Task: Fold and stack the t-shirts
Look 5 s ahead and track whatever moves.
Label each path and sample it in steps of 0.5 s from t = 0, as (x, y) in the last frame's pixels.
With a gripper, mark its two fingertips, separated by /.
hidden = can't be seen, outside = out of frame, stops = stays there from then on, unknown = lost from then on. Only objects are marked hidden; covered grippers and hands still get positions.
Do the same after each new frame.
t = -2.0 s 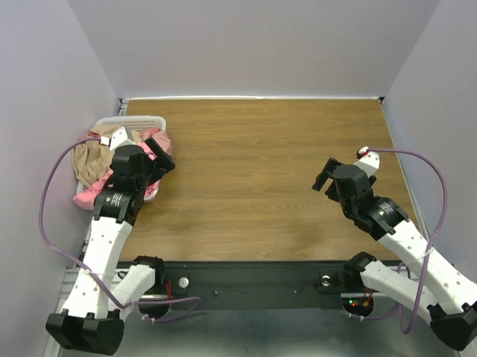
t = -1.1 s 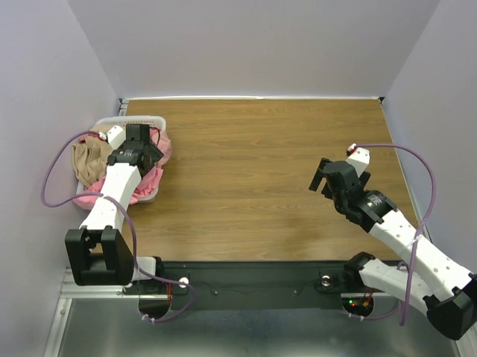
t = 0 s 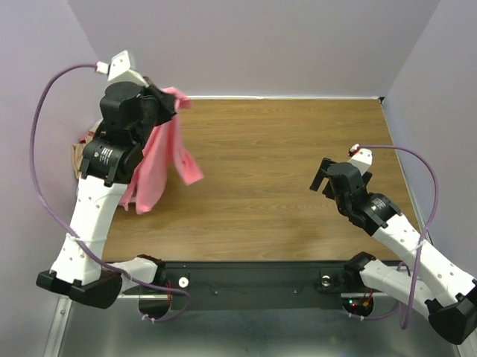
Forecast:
bright pink t-shirt: (157, 152) (312, 138) (261, 182) (250, 190) (250, 190) (250, 190) (250, 190) (251, 187) (249, 173) (238, 139) (250, 147)
left gripper: (174, 97)/(176, 101) (291, 91)/(292, 94) (227, 147)/(236, 161) (228, 155)/(240, 172) (240, 162)/(257, 163) (238, 165)/(252, 164) (240, 163)/(244, 163) (240, 156)/(243, 156) (230, 137)/(233, 138) (189, 89)/(191, 92) (225, 97)/(227, 100)
right gripper: (312, 189)/(329, 198) (320, 190)/(337, 200) (312, 194)/(330, 203) (308, 203)/(324, 211) (308, 209)/(323, 217) (307, 209)/(320, 217) (303, 207)/(314, 215) (307, 198)/(311, 203) (315, 165)/(316, 169) (333, 108)/(333, 111) (323, 110)/(323, 114)

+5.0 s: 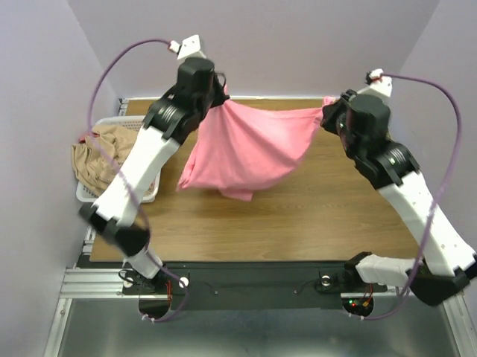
bright pink t-shirt: (250, 147) (272, 100) (261, 190) (261, 190) (261, 190) (261, 190) (262, 183) (265, 144) (259, 155) (256, 149) (258, 69)
left gripper: (225, 97)/(227, 100) (214, 112)/(215, 115) (194, 181)/(209, 203) (198, 200)/(213, 215) (208, 215)/(212, 220) (209, 217)/(212, 220) (213, 197)/(215, 200) (196, 109)/(198, 112) (148, 86)/(149, 89) (183, 46)/(184, 50) (170, 20)/(171, 23)
right gripper: (323, 110)/(323, 114) (342, 117)/(342, 120) (310, 217)/(329, 230) (313, 213)/(330, 227) (316, 213)/(331, 227) (318, 220)/(330, 232) (324, 205)/(328, 209) (364, 126)/(364, 129) (405, 88)/(406, 91) (332, 51)/(332, 55) (351, 17)/(351, 22)

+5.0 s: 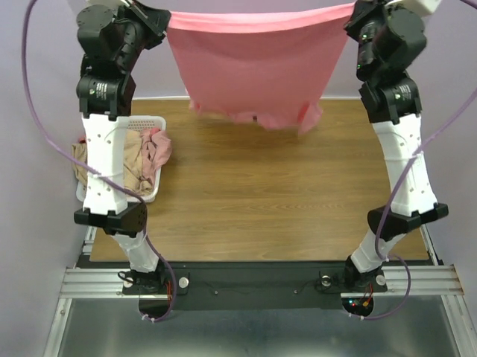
bright pink t-shirt: (258, 67) (259, 103) (261, 164) (263, 171) (265, 183) (265, 187) (265, 187) (265, 187) (268, 181) (277, 175) (280, 174)
left gripper: (169, 13)/(170, 16) (187, 118)/(188, 122) (213, 222)/(214, 225) (228, 240)/(228, 243) (240, 256)/(239, 261) (260, 220)/(267, 247) (247, 153)/(257, 174) (227, 124)/(237, 142) (214, 144)/(224, 162) (240, 180)/(250, 199) (240, 160)/(250, 178)
right gripper: (353, 10)/(352, 15) (335, 116)/(334, 120) (326, 211)/(327, 214) (332, 219)/(333, 222) (342, 214)/(342, 217) (336, 200)/(347, 213) (315, 202)/(330, 215) (311, 204)/(327, 216) (306, 175)/(321, 186) (302, 149)/(317, 156) (305, 146)/(321, 150)

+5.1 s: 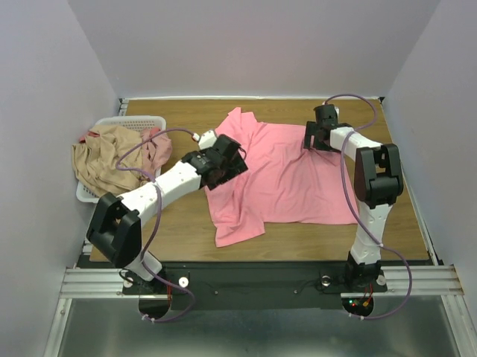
bright pink t-shirt: (280, 174) (278, 174) (272, 174) (270, 174) (269, 173) (269, 173) (268, 172) (266, 169) stops
left gripper: (237, 152)/(247, 170) (234, 121)/(242, 138) (220, 118)/(227, 136) (219, 117)/(226, 136) (217, 108)/(224, 127) (218, 103)/(226, 123) (218, 112)/(226, 133) (213, 109)/(220, 130) (215, 140)/(226, 164) (212, 206)/(223, 225) (221, 225)/(224, 233)
right gripper: (306, 147)/(322, 150) (317, 146)/(332, 148) (329, 141)/(344, 143) (335, 131)/(350, 135) (334, 126)/(350, 132) (309, 135)/(328, 141) (312, 139)/(330, 144) (313, 137)/(331, 142) (327, 155)/(344, 165) (331, 193)/(347, 203) (334, 201)/(348, 213)

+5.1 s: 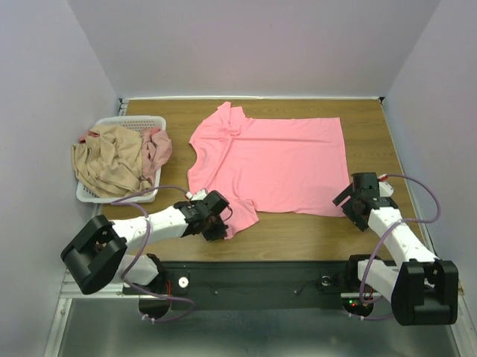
bright pink t-shirt: (265, 169) (265, 169) (266, 171) (269, 178) (271, 175) (272, 167) (273, 160) stops
left gripper: (223, 229)/(224, 235) (219, 233)/(219, 238) (219, 239)/(219, 243) (215, 238)/(215, 242) (223, 209)/(223, 212) (225, 177)/(225, 180) (223, 156)/(223, 159) (219, 147)/(219, 150) (214, 142)/(220, 142) (210, 131)/(221, 149) (220, 131)/(232, 159)
right gripper: (335, 203)/(349, 215) (342, 208)/(347, 214) (347, 207)/(349, 210) (355, 205)/(357, 208) (353, 197)/(354, 200) (351, 182)/(352, 185) (348, 168)/(350, 171) (343, 163)/(346, 166) (339, 156)/(346, 162) (331, 158)/(344, 167) (318, 168)/(335, 176)

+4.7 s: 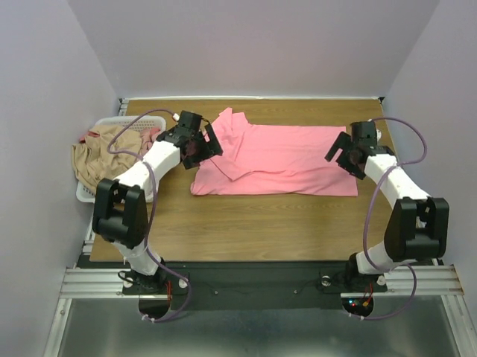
bright pink t-shirt: (273, 158) (273, 158) (273, 158) (273, 158) (273, 158) (273, 158) (272, 161) (270, 178) (270, 184) stops
left gripper: (209, 126)/(221, 154) (226, 134)/(237, 161) (238, 136)/(249, 164) (247, 121)/(257, 148) (238, 109)/(248, 137) (224, 135)/(234, 162) (212, 152)/(224, 177) (196, 172)/(210, 194) (205, 128)/(218, 154) (221, 114)/(232, 128) (226, 130)/(234, 131)
right gripper: (327, 159)/(343, 169) (314, 172)/(331, 180) (306, 179)/(323, 187) (306, 179)/(323, 187) (306, 179)/(324, 187) (312, 178)/(330, 186) (316, 184)/(332, 192) (320, 199)/(336, 208) (323, 176)/(339, 185) (323, 155)/(339, 163) (324, 152)/(340, 159)

